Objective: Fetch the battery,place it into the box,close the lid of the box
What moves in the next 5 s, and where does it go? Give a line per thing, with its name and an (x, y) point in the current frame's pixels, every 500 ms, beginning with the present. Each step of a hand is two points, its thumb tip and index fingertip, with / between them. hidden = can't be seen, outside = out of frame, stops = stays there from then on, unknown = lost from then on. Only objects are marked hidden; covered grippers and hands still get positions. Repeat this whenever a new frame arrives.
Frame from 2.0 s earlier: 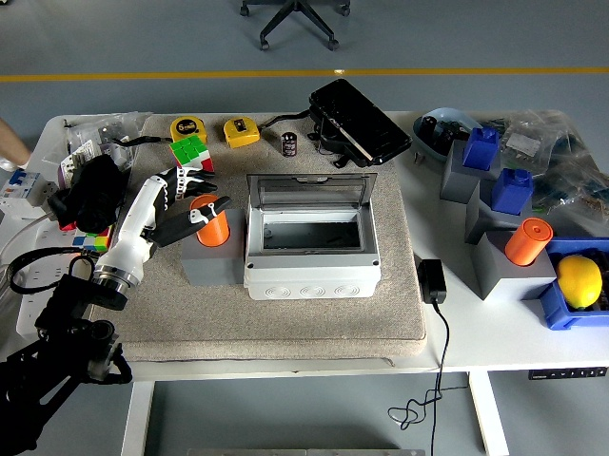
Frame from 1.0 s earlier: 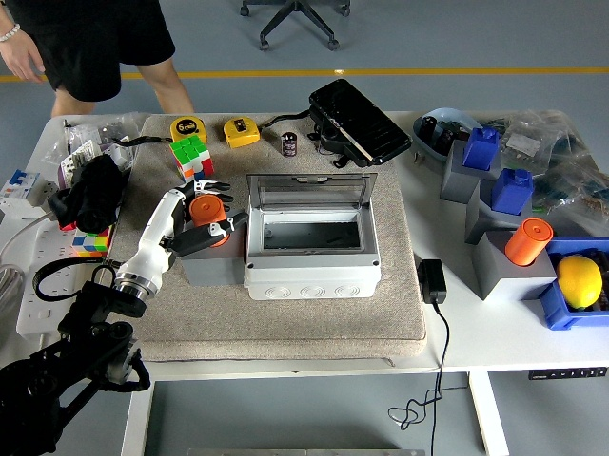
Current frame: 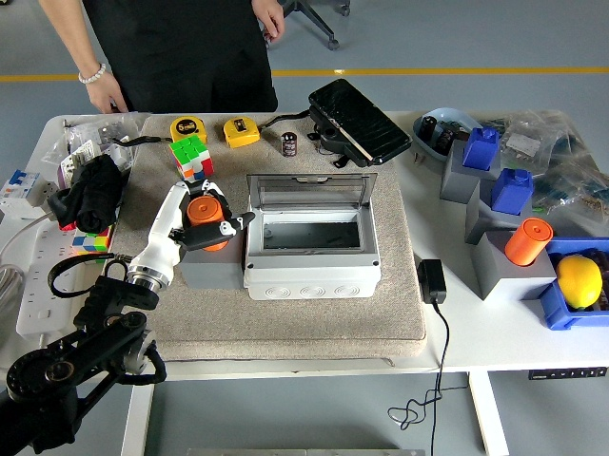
orange cylindrical battery: (209, 225) (210, 221) (211, 207) (274, 233) (321, 243) (323, 231) (321, 228) (318, 228) (320, 229) (304, 234) (300, 235)
white and black robot hand: (254, 215)/(226, 203) (258, 208)/(230, 197) (264, 209)/(237, 197) (315, 262)/(307, 224) (356, 279)/(353, 240) (376, 262)/(356, 217) (378, 259)/(354, 215) (376, 260)/(353, 216) (378, 259)/(359, 213) (385, 255)/(369, 209) (372, 247)/(354, 206)
human hand with bead bracelet on the left: (127, 112)/(116, 117) (135, 110)/(126, 117) (171, 108)/(162, 114) (166, 108)/(159, 114) (167, 110)/(157, 115) (167, 111)/(157, 115) (167, 108)/(159, 114) (168, 110)/(159, 115) (175, 111)/(162, 116) stops
human hand with wristwatch on the right: (265, 36)/(274, 37) (321, 52)/(341, 66) (315, 107)/(326, 123) (312, 127)/(340, 142) (310, 129)/(336, 143) (296, 132)/(324, 151) (287, 153)/(311, 171) (317, 130)/(350, 142) stops

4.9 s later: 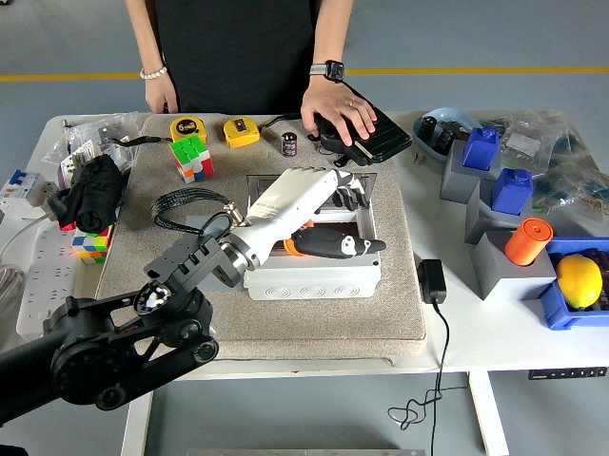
orange cylindrical battery: (300, 235) (300, 235) (310, 235) (329, 233) (322, 232) (314, 232) (305, 232) (322, 238) (335, 241) stops
white and black robot hand: (385, 245)/(366, 204) (318, 255)/(303, 215) (314, 270)/(300, 230) (363, 270)/(350, 233) (386, 249)/(372, 212) (372, 258)/(357, 224) (353, 260)/(340, 225) (324, 255)/(311, 220) (314, 217)/(299, 182) (335, 178)/(318, 139) (347, 198)/(333, 159)
human hand with wristwatch on the right: (315, 134)/(348, 144) (315, 134)/(348, 144) (332, 132)/(370, 145) (332, 137)/(372, 148) (331, 139)/(371, 149) (331, 139)/(371, 149) (331, 139)/(370, 149) (331, 139)/(371, 149) (330, 139)/(370, 150) (291, 156)/(312, 171) (282, 164)/(297, 180)

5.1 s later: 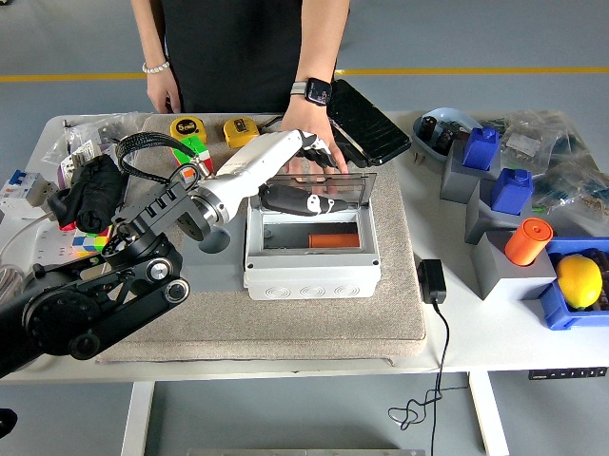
tinted transparent box lid: (311, 190) (312, 201) (312, 227) stops
white and black robot hand: (348, 205)/(336, 166) (349, 218)/(328, 191) (347, 237)/(326, 219) (275, 137)/(263, 125) (182, 121)/(159, 100) (132, 103)/(108, 84) (103, 86)/(82, 75) (96, 83)/(75, 75) (100, 89)/(81, 79) (105, 96)/(86, 86) (110, 97)/(92, 88)
human hand with bead bracelet on the left: (179, 110)/(166, 115) (181, 110)/(167, 115) (185, 103)/(185, 111) (134, 33)/(135, 42) outside outside outside outside outside outside outside
human hand with wristwatch on the right: (283, 165)/(297, 181) (281, 164)/(298, 184) (283, 165)/(297, 186) (236, 116)/(260, 131) outside outside outside outside outside outside outside

